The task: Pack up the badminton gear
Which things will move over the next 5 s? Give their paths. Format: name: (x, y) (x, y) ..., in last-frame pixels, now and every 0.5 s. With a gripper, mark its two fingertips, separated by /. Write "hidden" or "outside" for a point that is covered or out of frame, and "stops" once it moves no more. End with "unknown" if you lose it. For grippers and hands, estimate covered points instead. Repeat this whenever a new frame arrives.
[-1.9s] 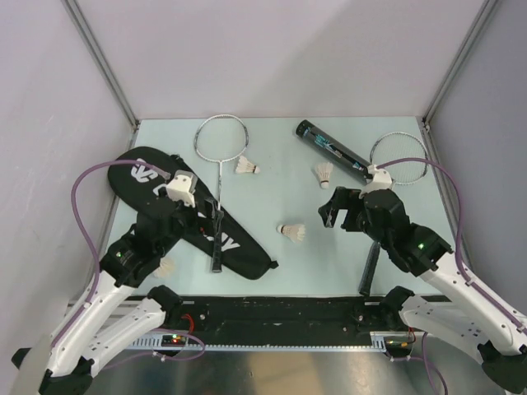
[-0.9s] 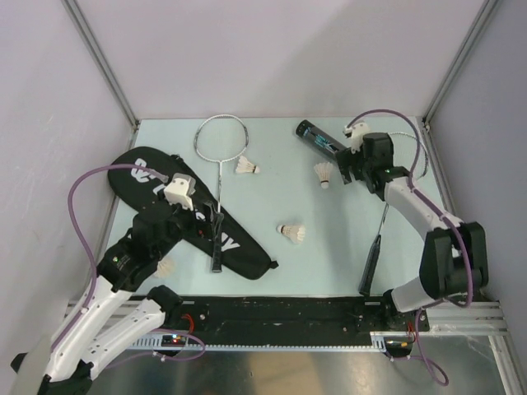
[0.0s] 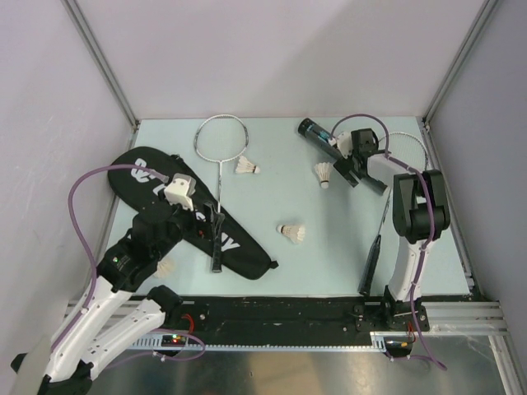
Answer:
black shuttlecock tube: (343, 156) (344, 155) (352, 154) (347, 170) (315, 167) (289, 178) (282, 187) (288, 185) (293, 184) (294, 185) (274, 181)
clear plastic tube lid: (303, 126) (303, 125) (319, 123) (322, 124) (289, 100) (258, 101) (257, 107) (273, 104) (284, 101) (287, 102) (264, 100)
robot's left gripper: (194, 207)/(223, 214) (195, 207)/(223, 215) (194, 207)/(222, 214) (202, 206)/(229, 210) (231, 183)/(253, 185) (269, 171)/(285, 178) (288, 178)/(300, 181) (291, 178)/(303, 180) (296, 180)/(307, 183) (298, 182)/(307, 185) (280, 179)/(288, 183)
robot's right gripper: (356, 179)/(374, 163) (358, 176)/(371, 162) (359, 171)/(374, 159) (347, 189)/(367, 182) (314, 192)/(333, 186) (294, 215)/(306, 208) (283, 225)/(292, 219) (289, 219)/(298, 215) (288, 219)/(297, 216) (287, 221)/(296, 217) (299, 228)/(313, 217)

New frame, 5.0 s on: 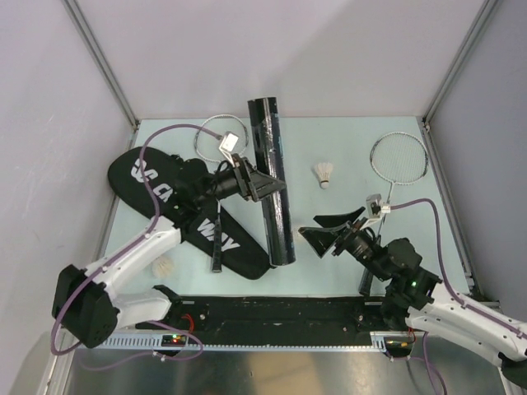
black shuttlecock tube: (272, 181) (242, 193) (236, 214) (236, 221) (237, 222) (239, 223) (239, 223) (236, 221) (231, 217) (227, 213) (226, 212)
clear plastic tube lid: (262, 100) (255, 120) (283, 165) (290, 186) (293, 193) (301, 198) (323, 199) (340, 194) (343, 220) (340, 228) hidden
robot's left gripper: (277, 179)/(285, 183) (238, 190)/(256, 201) (226, 206)/(242, 224) (227, 215)/(241, 235) (227, 218)/(240, 238) (230, 217)/(243, 237) (241, 216)/(254, 236) (220, 214)/(234, 232) (215, 211)/(230, 228) (210, 209)/(227, 226) (211, 210)/(227, 226)
robot's right gripper: (300, 228)/(314, 217) (317, 209)/(335, 196) (301, 209)/(315, 200) (299, 201)/(308, 192) (288, 207)/(294, 199) (302, 205)/(302, 205) (318, 206)/(318, 206) (337, 188)/(337, 188) (346, 217)/(347, 217) (331, 213)/(340, 217) (292, 227)/(304, 230)

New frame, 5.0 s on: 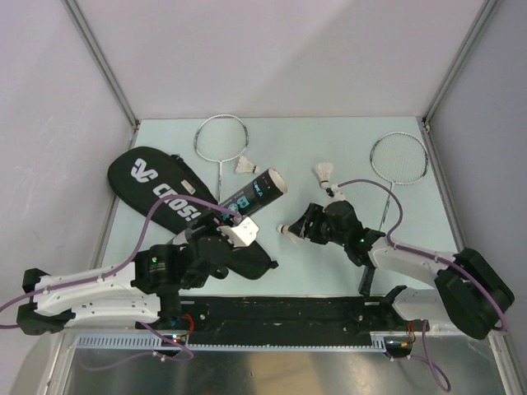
black shuttlecock tube: (226, 212) (226, 212) (227, 219) (228, 226) (228, 228) (227, 228) (228, 228) (230, 228) (233, 229) (234, 230) (236, 232)
white feather shuttlecock: (291, 232) (291, 232) (318, 195) (318, 204) (295, 214) (285, 216) (284, 217) (283, 219) (285, 218) stops
robot's left gripper: (211, 210)/(227, 226) (210, 209)/(227, 226) (214, 212)/(229, 230) (220, 216)/(231, 236) (224, 218)/(234, 238) (223, 217)/(232, 237) (222, 216)/(231, 235) (224, 216)/(233, 235) (226, 218)/(236, 237) (225, 218)/(236, 238) (230, 221)/(240, 241)
robot's right gripper: (290, 227)/(302, 231) (292, 231)/(292, 231) (327, 198)/(327, 198) (326, 212)/(326, 212) (305, 220)/(305, 220) (294, 221)/(294, 221) (288, 226)/(290, 218) (312, 208)/(319, 191) (315, 156)/(327, 152) (314, 159)/(327, 156) (317, 162)/(328, 160)

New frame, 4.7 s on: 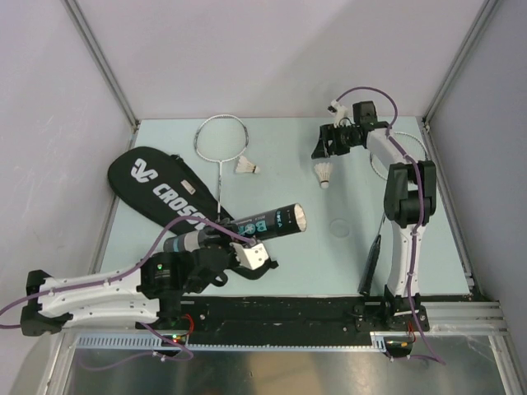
white feather shuttlecock: (324, 174) (324, 179) (325, 186) (327, 191) (325, 189) (324, 203) (314, 217) (298, 216) (290, 225) hidden (290, 223)
robot's right gripper: (313, 157)/(326, 154) (322, 169)/(331, 168) (325, 182)/(330, 182) (329, 188)/(329, 188) (332, 179)/(332, 179) (329, 209)/(329, 209) (319, 226)/(319, 226) (303, 222)/(303, 222) (293, 231)/(293, 231) (288, 234)/(288, 234) (299, 236)/(305, 218)

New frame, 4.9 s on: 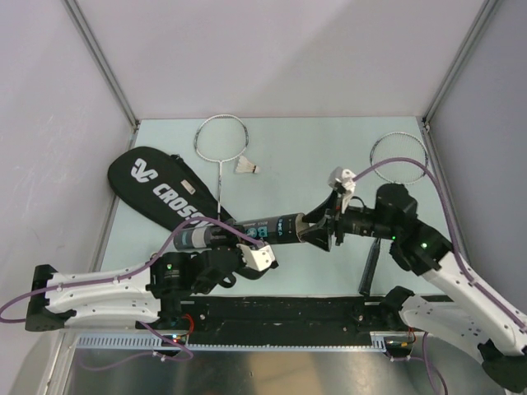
black shuttlecock tube: (240, 233) (254, 218) (268, 204) (278, 200) (293, 195) (312, 187) (324, 182) (317, 186) (318, 184) (319, 182) (322, 181)
white feather shuttlecock: (291, 227) (282, 192) (273, 156) (269, 144) (286, 136) (314, 122) (330, 114) (319, 117) (315, 113) (317, 110) (320, 110)
robot's left gripper: (234, 221)/(243, 240) (238, 213)/(251, 233) (264, 203)/(283, 221) (284, 201)/(302, 218) (278, 201)/(301, 221) (242, 189)/(270, 202) (173, 207)/(197, 192) (145, 243)/(153, 217) (147, 260)/(151, 232) stops
robot's right gripper: (296, 235)/(302, 219) (318, 239)/(329, 210) (302, 242)/(312, 215) (276, 250)/(282, 221) (274, 243)/(281, 224) (293, 222)/(304, 208) (302, 218)/(314, 208) (297, 223)/(308, 213) (300, 219)/(311, 210) (301, 217)/(314, 208) (306, 217)/(318, 207)

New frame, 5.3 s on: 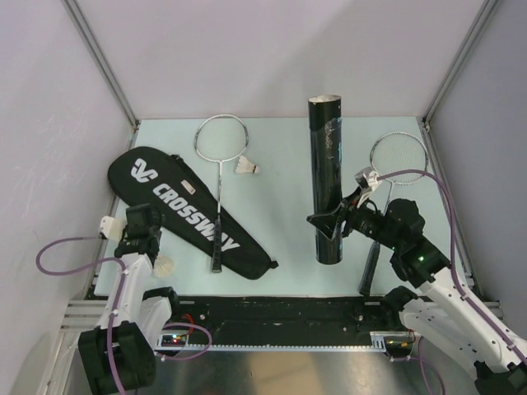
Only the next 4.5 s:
black shuttlecock tube: (327, 179) (331, 181) (334, 189) (333, 191) (332, 192) (331, 190) (329, 189) (318, 189) (293, 204) (288, 210)
white feather shuttlecock: (324, 109) (329, 111) (332, 121) (329, 123) (327, 124) (328, 123) (324, 123) (304, 129) (249, 186) (236, 214)
white feather shuttlecock: (162, 267) (162, 267) (162, 267) hidden hidden hidden hidden (157, 211) (183, 194) (201, 210)
robot's left gripper: (147, 248)/(154, 221) (151, 225)/(163, 200) (165, 242)/(173, 216) (170, 265)/(176, 237) (163, 272)/(167, 245) (157, 258)/(158, 245) (155, 247)/(155, 247) (158, 213)/(158, 213) (184, 199)/(184, 199) (197, 216)/(197, 216)
robot's right gripper: (309, 216)/(321, 205) (313, 219)/(325, 207) (317, 227)/(329, 214) (318, 229)/(330, 217) (316, 228)/(328, 216) (315, 227)/(326, 215) (313, 227)/(324, 215) (307, 224)/(320, 211) (303, 220)/(310, 199) (307, 211)/(312, 191)

